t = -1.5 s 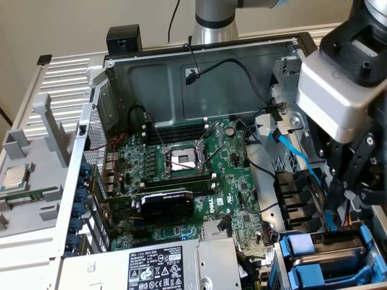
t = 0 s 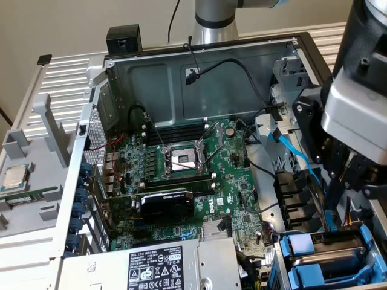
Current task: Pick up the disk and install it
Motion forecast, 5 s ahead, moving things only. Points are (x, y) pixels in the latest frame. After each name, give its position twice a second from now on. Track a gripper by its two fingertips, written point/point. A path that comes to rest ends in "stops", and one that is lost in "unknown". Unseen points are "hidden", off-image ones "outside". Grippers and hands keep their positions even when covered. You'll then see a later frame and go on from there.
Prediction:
black robot gripper: (327, 207)/(331, 210) (326, 208)/(331, 210) (326, 208)/(331, 210) (328, 209)/(334, 211) (335, 211)/(341, 213) (336, 215)/(342, 217) (334, 220)/(341, 222) (333, 225)/(339, 227) (332, 230)/(338, 231) (331, 233)/(337, 235) (330, 236)/(336, 237)

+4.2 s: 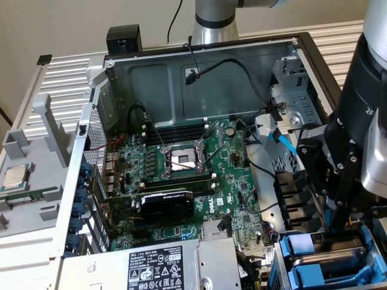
black robot gripper: (331, 231)/(337, 233) (331, 234)/(337, 236) (331, 233)/(337, 235) (333, 228)/(339, 230) (335, 222)/(341, 224) (337, 217)/(343, 219) (339, 211)/(345, 213) (339, 208)/(345, 210) (340, 204)/(346, 206) (340, 201)/(346, 202) (341, 197)/(347, 199)

